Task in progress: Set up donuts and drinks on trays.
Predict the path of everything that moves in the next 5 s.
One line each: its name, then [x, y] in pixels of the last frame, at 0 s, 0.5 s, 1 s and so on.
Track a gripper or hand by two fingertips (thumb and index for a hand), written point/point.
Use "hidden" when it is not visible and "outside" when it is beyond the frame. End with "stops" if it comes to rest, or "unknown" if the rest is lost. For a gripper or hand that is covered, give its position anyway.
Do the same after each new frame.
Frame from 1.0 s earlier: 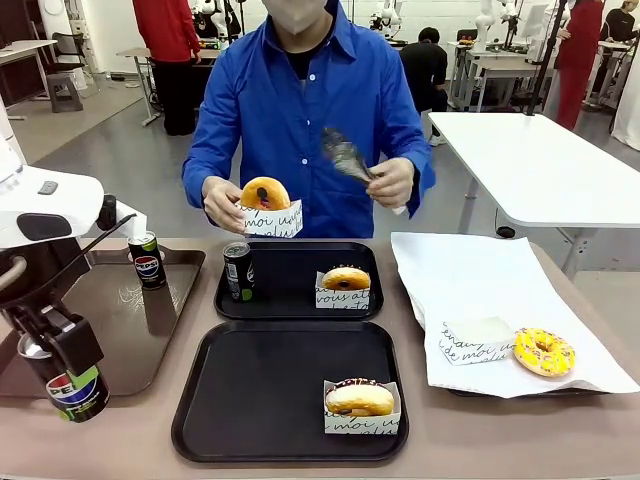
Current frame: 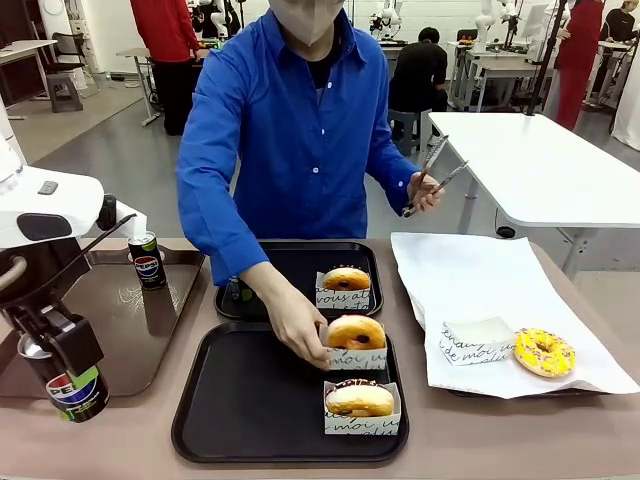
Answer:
black Pepsi can: [64, 376] [75, 374] [108, 356] [149, 338] [186, 336] [202, 336] [209, 337] stops
yellow sprinkled donut: [544, 352] [544, 352] [544, 352] [544, 352] [544, 352] [544, 352] [544, 352] [541, 345] [527, 311] [508, 276] [482, 243]
white paper donut holder with lettering: [478, 341] [478, 341] [478, 341] [478, 341] [478, 341] [478, 341] [478, 341] [476, 339] [465, 328] [461, 323] [467, 327]
metal tongs: [433, 177] [422, 180] [397, 183] [386, 186] [399, 194] [442, 219] [509, 279] [521, 296] [505, 274] [486, 250] [462, 226]
human hand on the left: [327, 325]/[331, 358] [300, 276]/[301, 302] [240, 211]/[236, 221] [226, 238]/[219, 246] outside outside outside outside outside outside [367, 218]/[373, 227]
human hand on the right: [417, 178]/[443, 191] [406, 180]/[434, 195] [386, 181]/[414, 199] [375, 180]/[401, 199] [388, 184]/[409, 203] [437, 207]/[442, 228] [505, 258]/[505, 275] [517, 276]/[514, 292] [505, 261]/[502, 276] [487, 242]/[484, 256] [464, 219]/[459, 230]
robot's left gripper: [87, 381]/[60, 358] [93, 383]/[65, 361] [123, 363]/[96, 345] [174, 332]/[147, 318] [207, 332]/[182, 321] [217, 339]/[192, 327] [225, 341]/[200, 329] [234, 341]/[202, 324] [237, 327]/[197, 308] [221, 335]/[177, 312] [204, 347]/[158, 321]

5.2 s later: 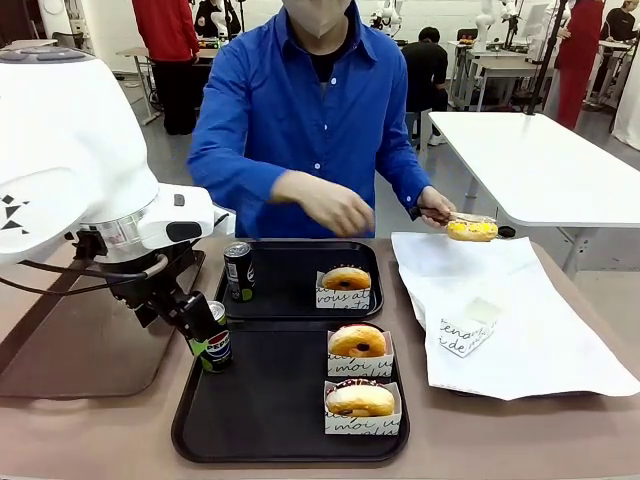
yellow sprinkled donut: [472, 229] [469, 219] [460, 206] [397, 185] [329, 179] [298, 191] [321, 226] [341, 249] stops
white paper donut holder with lettering: [469, 328] [457, 317] [430, 282] [331, 228] [291, 213] [294, 213] [322, 239] [342, 259] stops
metal tongs: [452, 216] [449, 211] [442, 204] [396, 190] [358, 180] [341, 179] [380, 175] [408, 169] [397, 169] [384, 166] [380, 167]
human hand on the left: [367, 218]/[373, 227] [416, 259]/[415, 273] [426, 265]/[424, 284] [315, 210]/[315, 229] [273, 194]/[275, 211] [274, 194]/[277, 210] [302, 221]/[306, 235] [308, 230]/[306, 242] [259, 231]/[252, 240] outside outside
human hand on the right: [454, 209]/[449, 219] [451, 203]/[444, 213] [445, 196]/[435, 205] [402, 186]/[392, 197] [371, 176]/[362, 191] [358, 172]/[347, 191] [380, 169]/[386, 189] [396, 166]/[416, 185] [386, 165]/[404, 186] [374, 163]/[393, 185] [370, 163]/[389, 186]
robot's left gripper: [200, 349]/[154, 323] [201, 349]/[156, 323] [201, 349]/[155, 323] [171, 246]/[129, 259] [45, 196]/[15, 235] outside outside outside outside stops

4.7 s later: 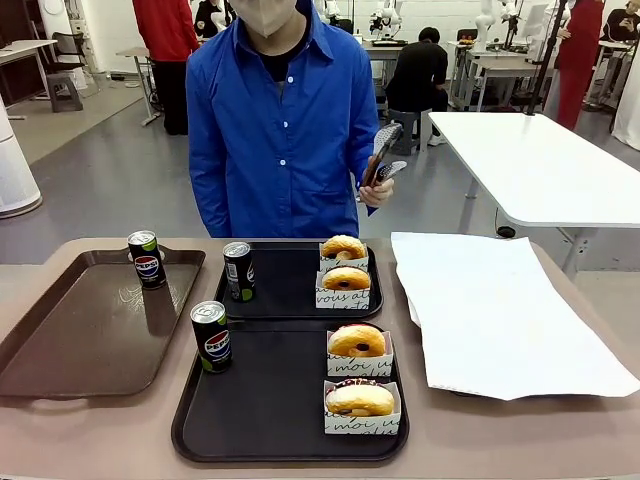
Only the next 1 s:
metal tongs: [380, 164] [379, 169] [391, 174]
human hand on the right: [371, 161]/[391, 183] [370, 164]/[388, 189] [381, 175]/[399, 196]

